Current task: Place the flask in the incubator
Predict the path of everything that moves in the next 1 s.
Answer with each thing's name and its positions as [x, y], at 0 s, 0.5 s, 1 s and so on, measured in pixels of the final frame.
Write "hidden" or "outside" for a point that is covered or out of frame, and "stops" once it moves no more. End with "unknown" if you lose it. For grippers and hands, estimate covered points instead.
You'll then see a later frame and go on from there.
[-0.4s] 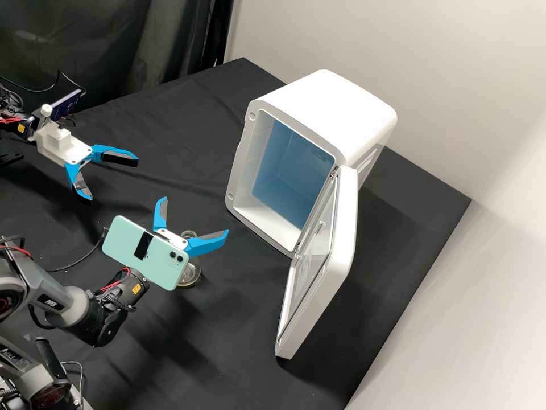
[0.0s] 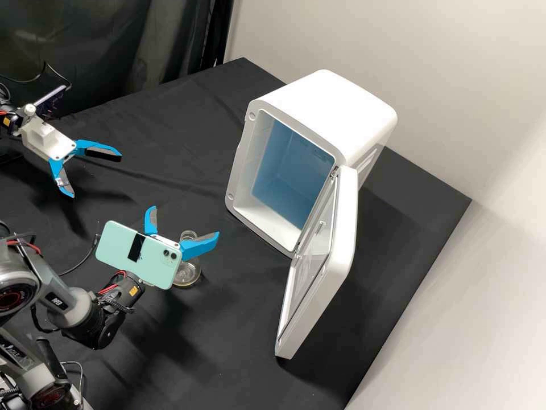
robot's right gripper: [187, 230] [182, 238] [178, 245]

